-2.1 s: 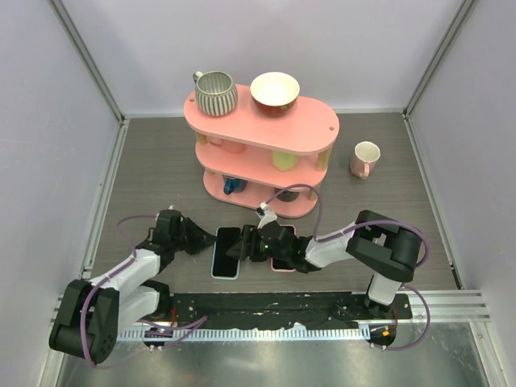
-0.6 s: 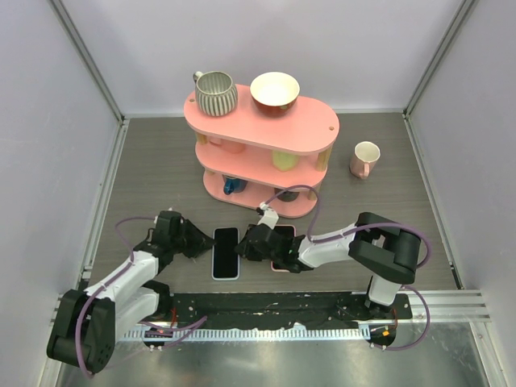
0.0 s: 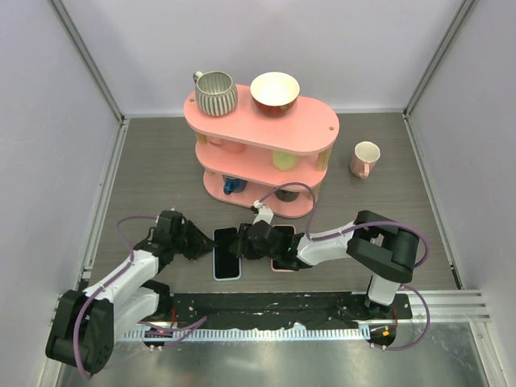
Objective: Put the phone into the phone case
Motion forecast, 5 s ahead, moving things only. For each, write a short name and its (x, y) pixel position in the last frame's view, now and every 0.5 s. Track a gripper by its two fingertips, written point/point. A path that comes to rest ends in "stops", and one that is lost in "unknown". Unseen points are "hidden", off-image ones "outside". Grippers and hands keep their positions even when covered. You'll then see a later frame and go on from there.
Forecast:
black phone: (227, 253) (228, 253) (228, 253) (227, 254) (227, 255) (226, 255) (233, 256) (244, 258) (254, 262) (258, 267) (255, 263)
light blue phone case: (227, 254) (228, 254) (228, 254) (227, 254) (227, 255) (227, 255) (233, 257) (244, 259) (254, 263) (258, 267) (255, 263)
robot's left gripper: (212, 249)/(216, 244) (213, 248)/(216, 246) (214, 248)/(216, 247) (215, 249)/(216, 247) (214, 249)/(215, 248) (218, 256)/(218, 255) (220, 256)/(220, 255) (214, 235)/(223, 227) (229, 232)/(235, 229) (239, 230)/(240, 231) (243, 235)/(243, 235)
robot's right gripper: (230, 249)/(241, 249) (229, 250)/(246, 250) (225, 249)/(241, 250) (227, 248)/(239, 249) (230, 249)/(238, 251) (221, 248)/(227, 251) (230, 254)/(235, 255) (240, 255)/(242, 256) (257, 267)/(258, 265) (258, 270)/(258, 268) (254, 263)/(254, 262)

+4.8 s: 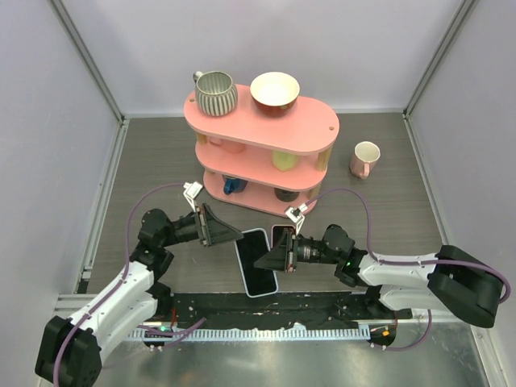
black phone: (256, 263) (253, 264) (252, 262) (250, 255) (249, 252) (248, 255) (248, 262) (248, 262) (249, 262) stops
light blue phone case: (256, 263) (253, 264) (252, 262) (250, 255) (249, 253) (248, 256) (248, 262) (248, 262) (249, 262) stops
robot's left gripper: (242, 234)/(242, 234) (245, 238)/(245, 238) (242, 237)/(246, 238) (244, 246)/(247, 245) (248, 244)/(248, 244) (248, 249)/(248, 249) (248, 254)/(248, 254) (248, 254)/(248, 254) (249, 253)/(249, 253) (250, 253)/(250, 253) (252, 256)/(253, 256)
robot's right gripper: (255, 264)/(255, 262) (252, 264)/(252, 263) (251, 264)/(251, 263) (248, 253)/(248, 253) (249, 251)/(249, 248) (259, 221)/(259, 220) (255, 227)/(256, 225) (256, 234)/(259, 232) (258, 234)/(259, 233) (260, 233)/(260, 233) (264, 233)/(270, 223)

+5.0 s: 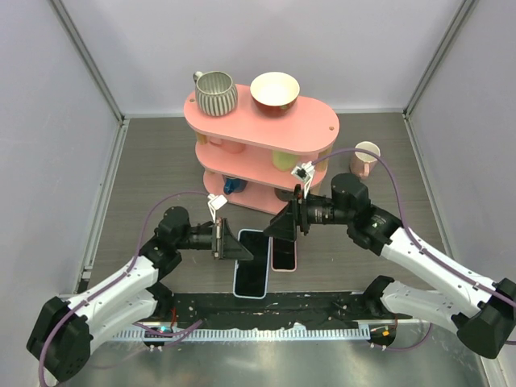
black phone: (252, 264) (255, 277) (255, 280) (255, 278) (257, 270) (270, 243) (274, 229) (272, 231) (271, 239) (271, 248) (267, 272)
light blue phone case: (252, 264) (255, 277) (255, 280) (255, 278) (257, 270) (270, 243) (274, 229) (272, 231) (271, 239) (271, 248) (267, 272)
robot's left gripper: (252, 256)/(253, 256) (257, 270)/(257, 271) (257, 272)/(258, 273) (258, 272)/(258, 272) (255, 254)/(261, 259) (232, 232)/(239, 228) (229, 234)/(233, 226) (244, 237)/(248, 232) (253, 229)/(254, 229) (252, 240)/(253, 240) (250, 256)/(251, 257)
robot's right gripper: (264, 233)/(270, 223) (267, 247)/(271, 238) (263, 255)/(266, 247) (258, 254)/(259, 251) (261, 247)/(262, 246) (291, 232)/(292, 232) (294, 217)/(294, 218) (293, 218)/(293, 219) (294, 221)/(295, 225) (306, 233)/(316, 229) (281, 268)/(288, 256)

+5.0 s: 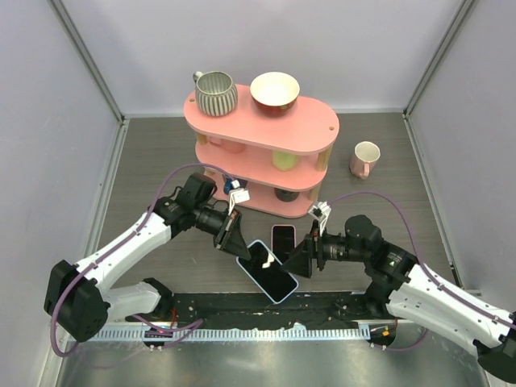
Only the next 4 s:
black phone: (267, 272) (267, 273) (264, 272) (255, 267) (246, 246) stops
light blue phone case: (267, 272) (267, 273) (264, 272) (255, 268) (246, 247) stops
robot's left gripper: (250, 256)/(251, 257) (250, 257)/(250, 258) (235, 222)/(248, 232) (181, 196)/(209, 199) (165, 212)/(193, 211) (165, 213)/(193, 212) (179, 210)/(204, 213) (184, 209)/(206, 216) (183, 211)/(205, 218)
robot's right gripper: (281, 267)/(289, 255) (280, 270)/(281, 267) (279, 267)/(280, 267) (265, 265)/(266, 265) (255, 248)/(256, 248) (258, 245)/(264, 248) (266, 235)/(287, 235) (320, 219)/(344, 222) (347, 220)/(365, 219)

